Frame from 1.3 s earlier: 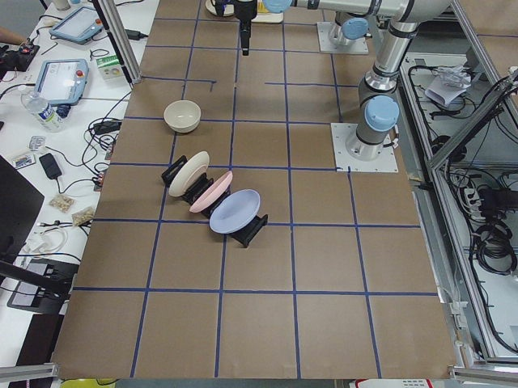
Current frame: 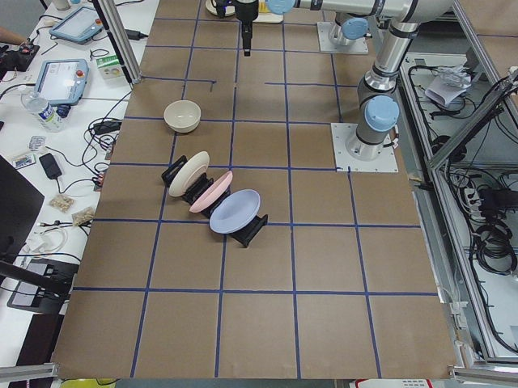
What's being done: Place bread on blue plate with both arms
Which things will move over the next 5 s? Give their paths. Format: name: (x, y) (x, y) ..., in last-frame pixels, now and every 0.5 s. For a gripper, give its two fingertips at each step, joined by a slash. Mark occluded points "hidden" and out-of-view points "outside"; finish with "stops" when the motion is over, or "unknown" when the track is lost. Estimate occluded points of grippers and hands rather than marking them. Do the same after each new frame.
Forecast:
blue plate: (235, 211) (235, 211) (235, 211) (235, 211) (235, 211) (235, 211) (235, 210) (236, 209) (253, 183) (272, 147) (257, 98)
robot's left gripper: (247, 57)/(248, 41) (246, 79)/(242, 64) (260, 136)/(244, 121) (263, 198)/(244, 183) (260, 228)/(242, 213) (259, 231)/(242, 217) (252, 225)/(251, 224) (252, 221)/(252, 221) (271, 202)/(271, 202) (290, 159)/(290, 159) (264, 113)/(264, 113)
robot's right gripper: outside outside outside outside (260, 0)/outside (260, 8)/outside (262, 13)/(264, 5) (263, 11)/(264, 7) (261, 3)/(262, 2) outside outside

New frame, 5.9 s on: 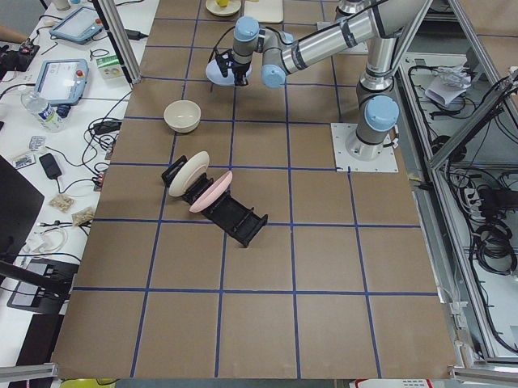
blue plate: (227, 71) (233, 75) (237, 78) stops
yellow ridged bread: hidden hidden (244, 29) (241, 44) (238, 62) (239, 68) (239, 75) (240, 79) stops
robot's left gripper: (237, 84)/(237, 84) (240, 91)/(240, 91) (242, 96)/(241, 93) (238, 96)/(234, 81) (233, 79)/(230, 64) (240, 63)/(239, 47) (245, 54)/(245, 37) (241, 57)/(242, 42) (236, 57)/(237, 42) stops
robot's right gripper: outside (249, 18)/(249, 17) (249, 35)/(249, 34) (244, 47)/(244, 46) (242, 67)/(242, 66) (243, 76)/(244, 75) (242, 80)/(243, 77) (242, 81)/(243, 74) (236, 62)/(239, 51) (243, 22)/(246, 11) outside

